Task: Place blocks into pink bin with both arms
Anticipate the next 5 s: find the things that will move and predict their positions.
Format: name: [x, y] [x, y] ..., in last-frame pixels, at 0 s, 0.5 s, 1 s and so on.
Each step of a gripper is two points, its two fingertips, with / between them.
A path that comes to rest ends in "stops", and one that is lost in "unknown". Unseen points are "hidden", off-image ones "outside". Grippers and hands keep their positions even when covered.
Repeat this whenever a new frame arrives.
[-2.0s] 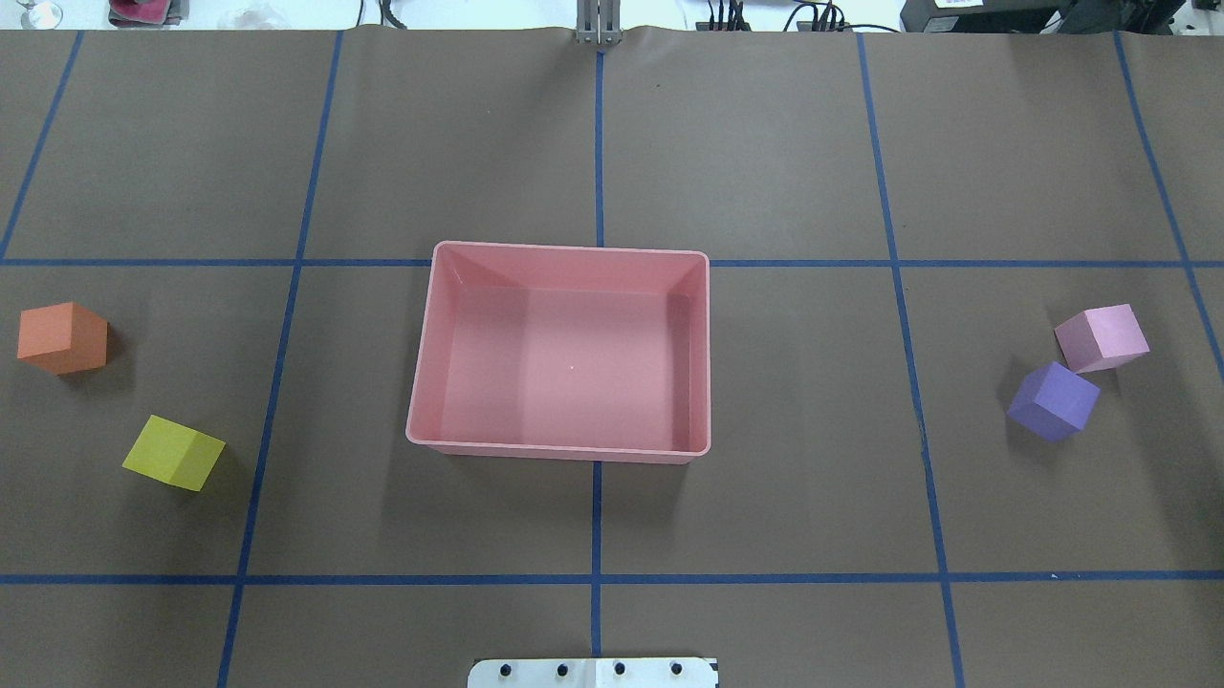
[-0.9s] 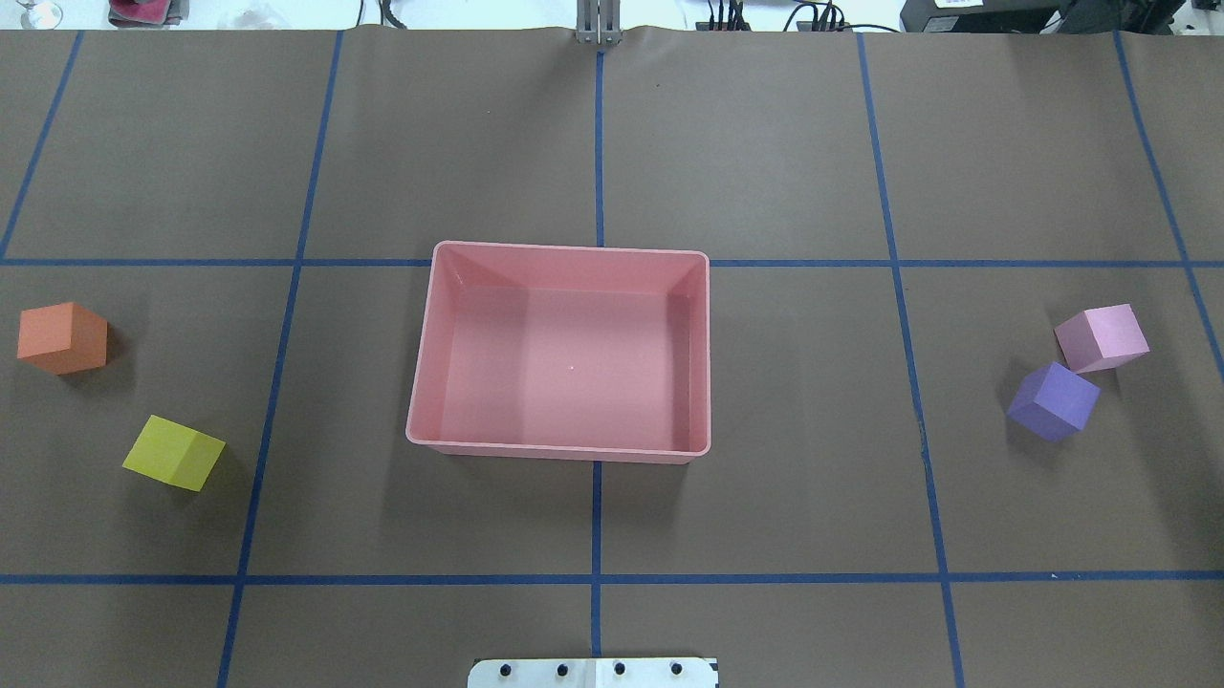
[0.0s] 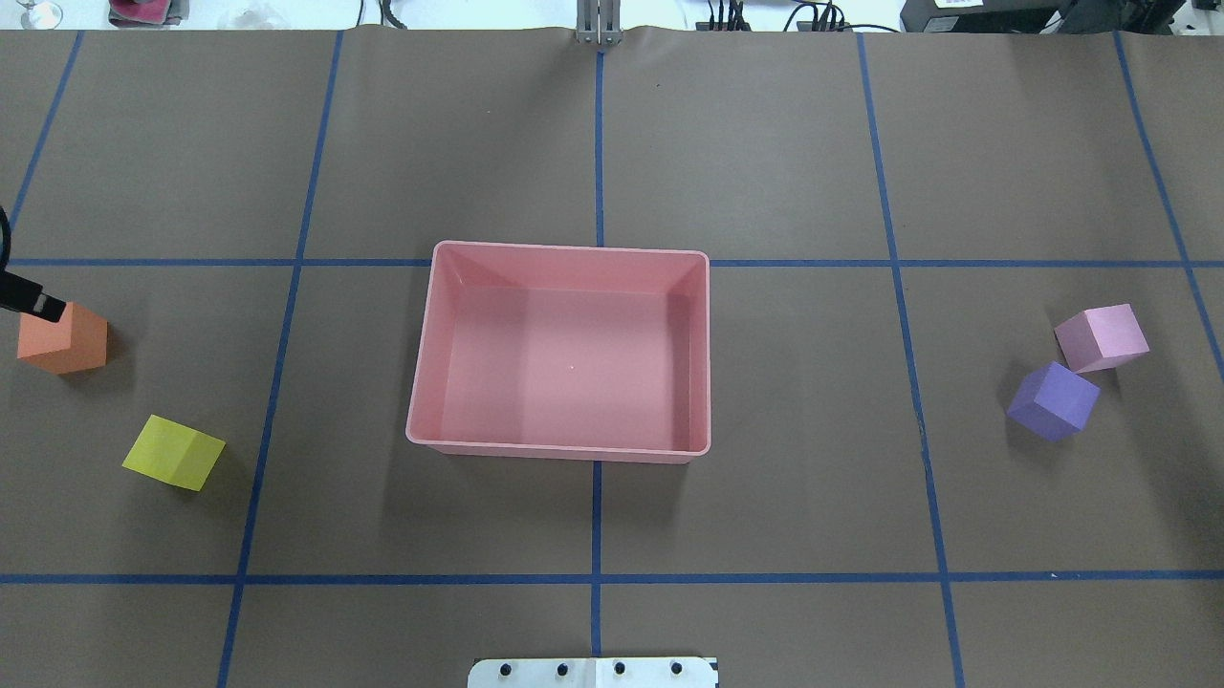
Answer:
yellow block: [174, 453] [174, 453] [174, 453] [174, 453] [174, 456] [188, 438] [220, 388] [253, 339] [378, 315] [510, 330] [557, 352]
robot's left gripper: outside/[48, 327] [74, 384]/[142, 404] [110, 416]/[176, 437] [125, 435]/[190, 458] [134, 453]/[197, 476] [142, 461]/[181, 473] [158, 384]/[204, 389] [243, 325]/[295, 322] [375, 314]/[429, 308] [491, 336]/[544, 329] [531, 359]/[582, 352]
robot's right gripper: outside outside outside outside outside outside [1152, 258]/[1216, 247] [1051, 311]/[1102, 278] [1030, 352]/[1072, 308] [1032, 373]/[1073, 330] [1034, 402]/[1075, 360]

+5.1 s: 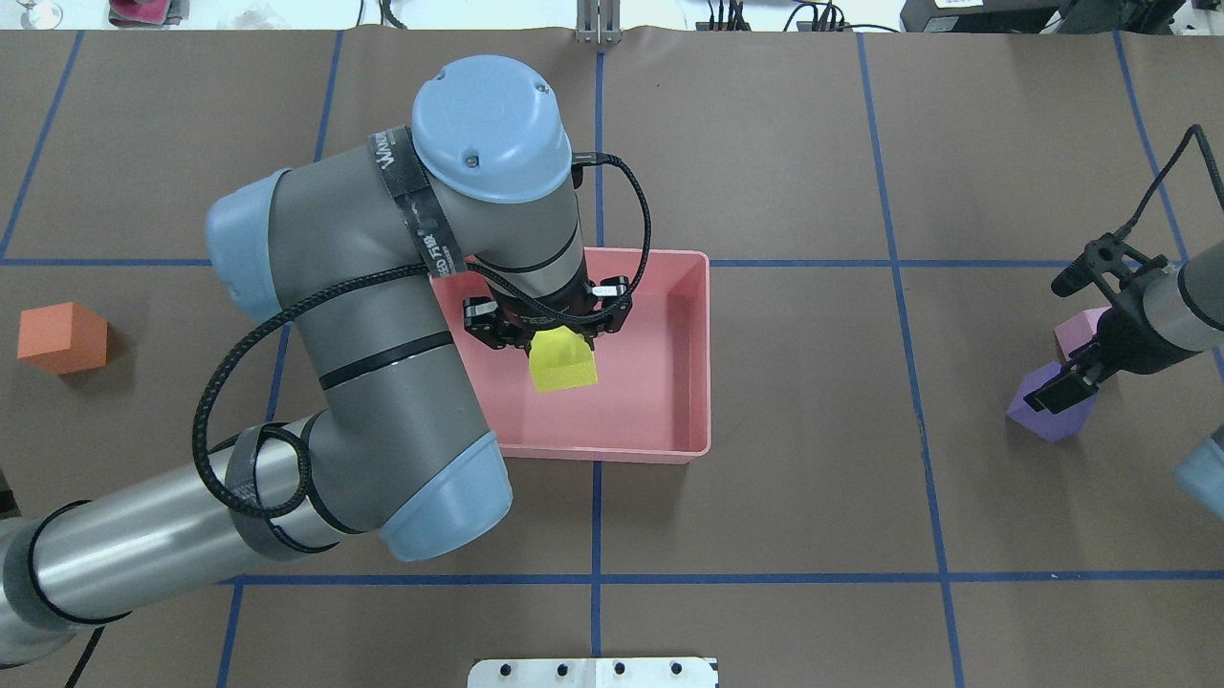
yellow block: [562, 357] [586, 378] [618, 412] stops
purple block: [1054, 401] [1053, 402] [1048, 403] [1036, 360] [960, 285] [812, 259] [678, 292] [591, 335] [553, 372] [523, 409] [518, 415]
robot's left gripper: [537, 363]/[588, 355] [552, 374]/[602, 367] [550, 382]/[633, 372] [521, 339]/[612, 332] [311, 270]/[405, 293] [106, 228]/[197, 252] outside/[79, 264] outside/[61, 280] outside/[55, 288] outside/[62, 300] [6, 336]/[83, 332]
robot's right gripper: [1035, 407]/[1075, 365] [1042, 424]/[1082, 383] [1043, 420]/[1072, 391] [1036, 385]/[1063, 358] [974, 291]/[1008, 281] [786, 251]/[832, 255] [646, 290]/[699, 290] [551, 348]/[605, 343] [509, 364]/[564, 361] [484, 365]/[571, 361] [495, 345]/[585, 342]

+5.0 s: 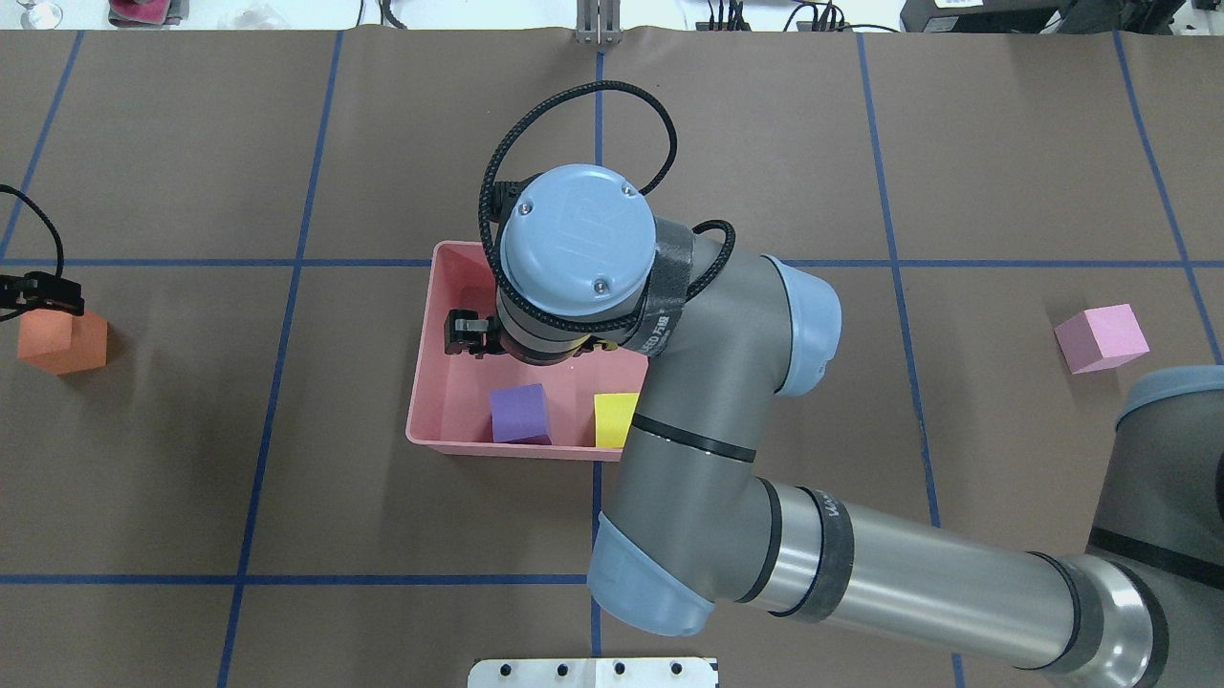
orange block: [63, 338] [63, 338] [68, 334] [73, 327] [89, 266] [153, 200] [198, 192] [216, 197] [218, 198] [228, 205] [230, 207]
robot's left gripper: [4, 335]/[81, 331] [15, 355]/[92, 351] [25, 354]/[97, 351] [39, 342]/[88, 339] [51, 274]/[104, 265] [112, 204]/[171, 189] [169, 208]/[227, 189] [183, 212]/[241, 193] [184, 214]/[242, 195] [192, 221]/[250, 203] [193, 223]/[251, 205]
robot's right gripper: [492, 348]/[582, 344] [606, 292]/[697, 283] [841, 204]/[924, 181] [1051, 188]/[1125, 155] [1156, 228]/[1220, 193] [1119, 272]/[1179, 251] [1064, 319]/[1125, 303] [1071, 330]/[1131, 313] [1082, 331]/[1143, 314] [1092, 341]/[1153, 325] [1069, 359]/[1128, 340]

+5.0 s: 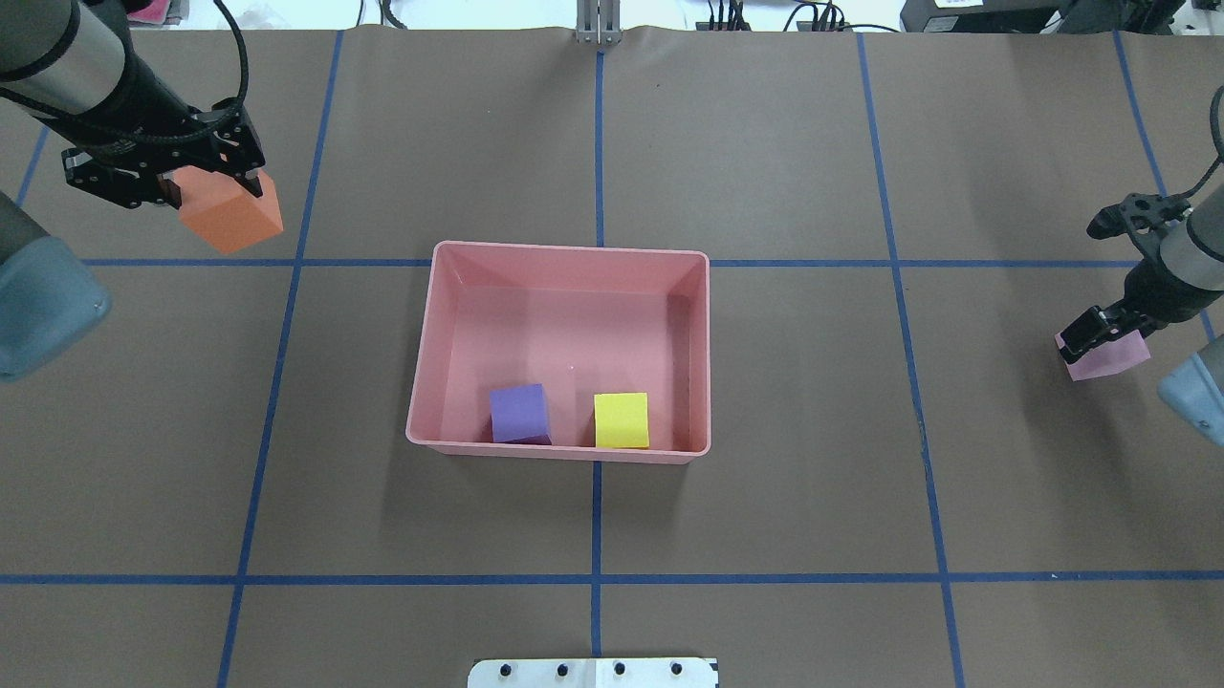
orange block: [229, 206] [237, 210] [316, 237] [482, 305] [582, 345] stops
light pink block: [1102, 346] [1087, 344] [1089, 303] [1045, 237] [935, 197] [802, 245] [707, 300] [664, 343] [643, 365] stops
robot's left gripper: [193, 223]/[251, 205] [200, 225]/[257, 207] [328, 275]/[383, 252] [470, 316]/[522, 295] [480, 313]/[561, 284] [385, 253]/[478, 237] [222, 213]/[320, 209] [181, 203]/[280, 202] [108, 180]/[210, 180] outside outside
robot's right gripper: [1069, 358]/[1128, 340] [1070, 352]/[1110, 339] [1072, 298]/[1113, 285] [1021, 220]/[1063, 214] [904, 200]/[951, 203] [758, 251]/[810, 256] [661, 320]/[713, 323] [618, 324]/[690, 334] [626, 271]/[711, 287] [810, 227]/[896, 237] [1139, 248]/[1219, 232]

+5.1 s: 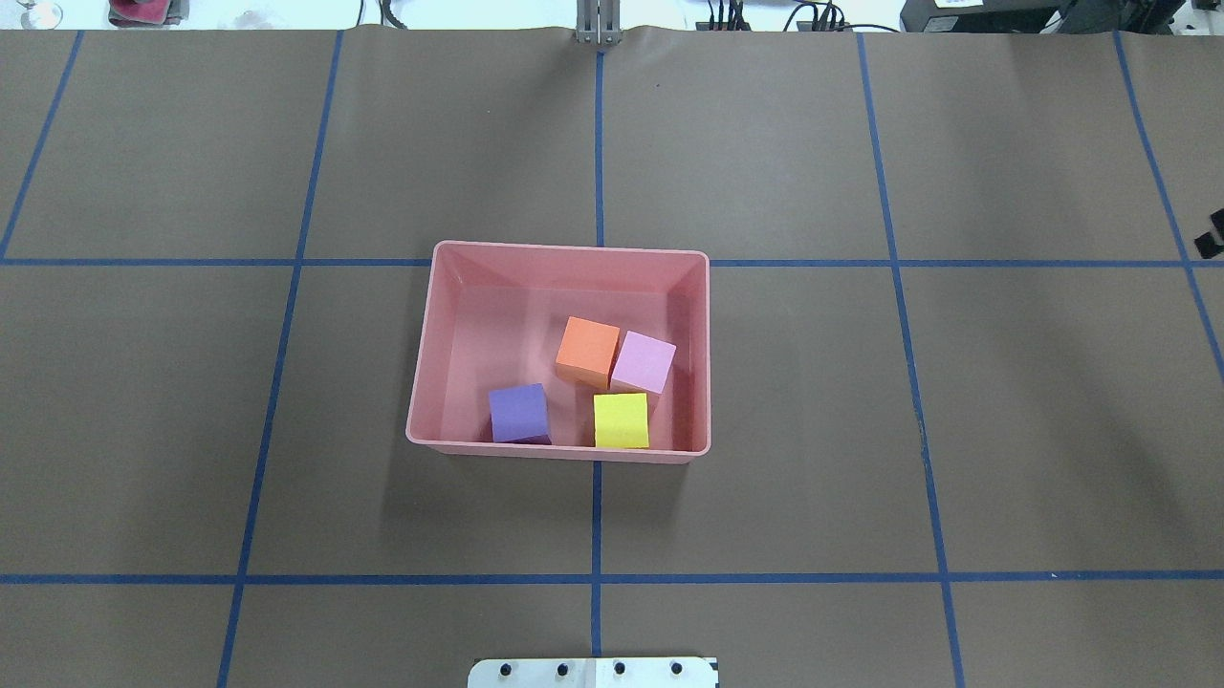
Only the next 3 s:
robot's right gripper: [1196, 249]/outside outside outside outside outside outside outside

